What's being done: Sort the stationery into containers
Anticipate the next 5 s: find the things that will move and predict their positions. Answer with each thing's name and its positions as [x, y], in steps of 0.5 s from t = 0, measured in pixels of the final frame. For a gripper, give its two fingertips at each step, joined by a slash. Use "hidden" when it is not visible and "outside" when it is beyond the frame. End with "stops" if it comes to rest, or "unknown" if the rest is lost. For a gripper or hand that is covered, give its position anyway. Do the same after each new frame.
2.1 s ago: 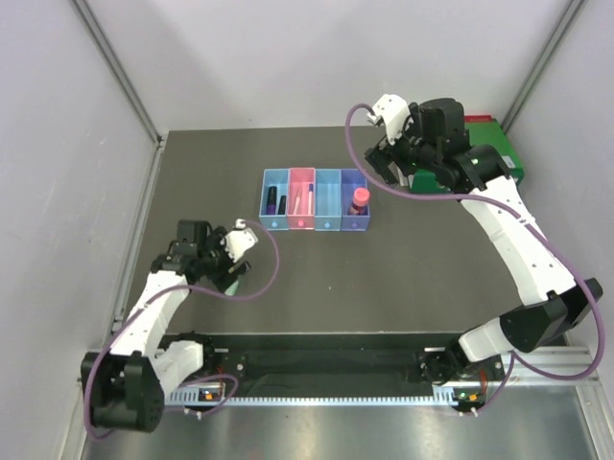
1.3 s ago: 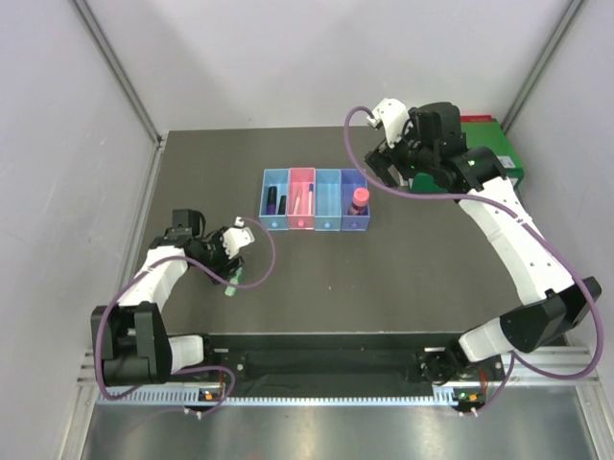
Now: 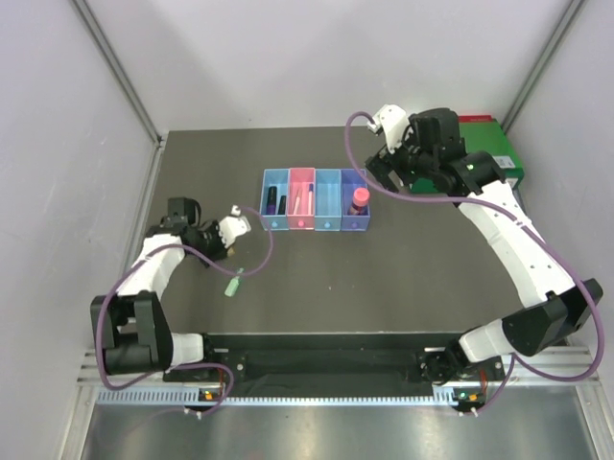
small tan eraser: [230, 252] hidden hidden hidden hidden hidden hidden hidden hidden [334, 169] [329, 167]
robot's left gripper: [226, 254]/[226, 255] [264, 210]/[265, 211] [305, 193]/[305, 194] [328, 203]/[329, 204] [328, 198]/[328, 199] [328, 195]/[329, 197] [329, 196]/[330, 198] [328, 194]/[330, 200] [310, 200]/[319, 237] [251, 253]/[263, 282] [236, 270]/[249, 292]
robot's right gripper: [379, 179]/[406, 151] [357, 188]/[379, 162] [333, 200]/[345, 181] [327, 197]/[336, 183] [328, 201]/[335, 191] [330, 201]/[335, 195] [329, 201]/[335, 194] [330, 199]/[332, 197] [333, 195]/[336, 193] [338, 168]/[341, 165] [332, 169]/[335, 166]

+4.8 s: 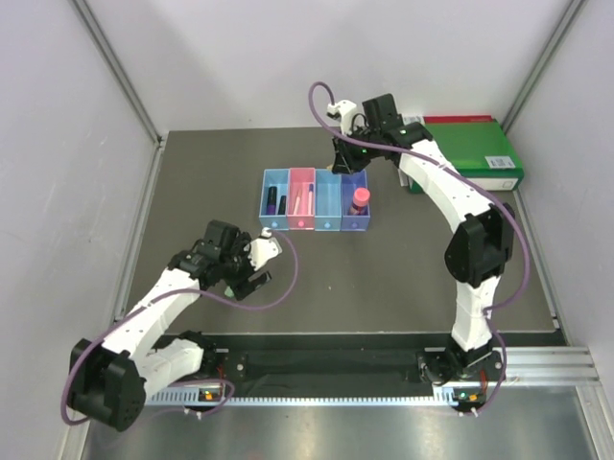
small tan eraser: [330, 168] [327, 166] [325, 166] [324, 167] [323, 184] [324, 204] [322, 208] stops
mint green highlighter: [234, 283] hidden hidden [232, 276] [236, 251] hidden hidden hidden hidden [327, 196] [332, 199]
robot's left gripper: [242, 262]/[255, 288] [236, 278]/[244, 290] [235, 277]/[243, 288] [238, 279]/[239, 280] [243, 238]/[244, 239] [251, 214]/[253, 216] [275, 200]/[276, 203] [318, 179]/[319, 181] [332, 179]/[333, 180] [332, 191]/[333, 192] [326, 178]/[342, 191]
robot's right gripper: [334, 170]/[338, 167] [331, 168]/[334, 165] [329, 169]/[332, 166] [329, 168]/[332, 165] [327, 185]/[330, 182] [319, 199]/[330, 187] [336, 172]/[359, 157] [396, 134]/[430, 124] [402, 135]/[436, 125] stops

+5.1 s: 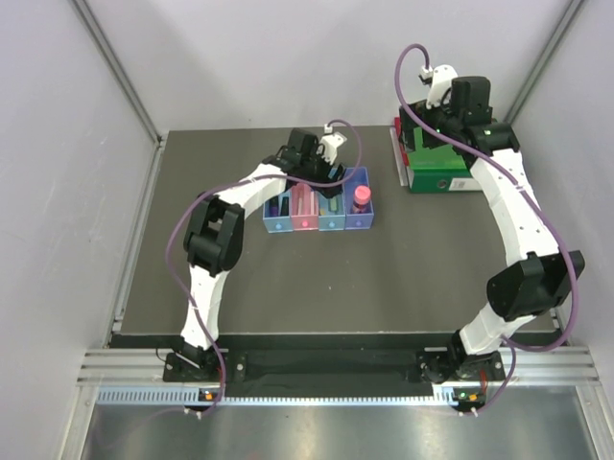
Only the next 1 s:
robot's left gripper: [325, 178]/[342, 192] [297, 144]/[322, 165] [206, 183]/[242, 200]
robot's right gripper: [402, 138]/[436, 128] [400, 147]/[434, 134] [413, 183]/[450, 163]

